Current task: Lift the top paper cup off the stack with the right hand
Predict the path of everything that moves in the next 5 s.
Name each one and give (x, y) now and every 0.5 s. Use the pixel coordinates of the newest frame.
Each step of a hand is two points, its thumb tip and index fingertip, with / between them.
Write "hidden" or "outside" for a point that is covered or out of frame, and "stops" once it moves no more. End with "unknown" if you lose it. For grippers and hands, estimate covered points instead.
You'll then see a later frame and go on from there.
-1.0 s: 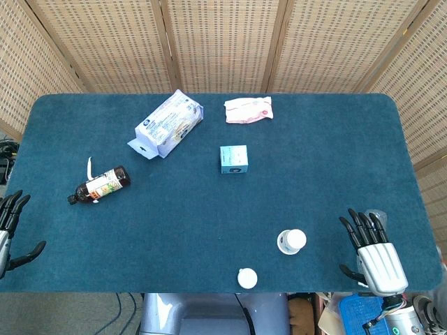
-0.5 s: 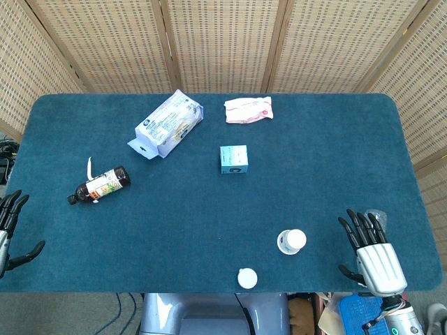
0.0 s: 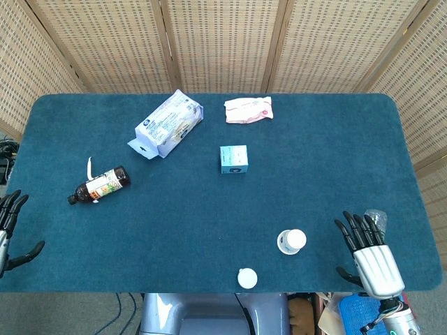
right robot hand: (337, 268)/(335, 221) (320, 265)/(314, 227) (297, 255)/(286, 220) (287, 255)/(272, 221) (290, 255)/(277, 221) (293, 254)/(282, 221) (295, 253)/(284, 220) stops

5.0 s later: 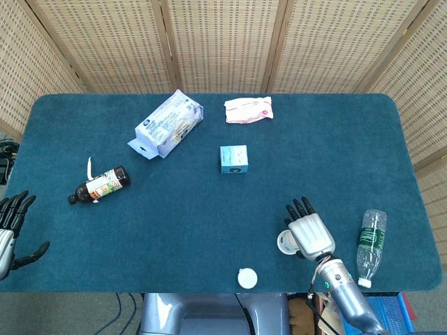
top white paper cup: (292, 241) (292, 241) (292, 241) (290, 239) (293, 232) (298, 226) hidden (315, 213) (318, 216) stops
right robot hand: (297, 253)/(286, 221) (296, 253)/(286, 221) (296, 253)/(286, 222) (295, 251)/(285, 220) (300, 246)/(286, 216) (302, 238)/(284, 212) (306, 230)/(289, 204) (318, 224)/(302, 195) (324, 226)/(310, 194) (329, 226)/(313, 190) (335, 222)/(317, 183)

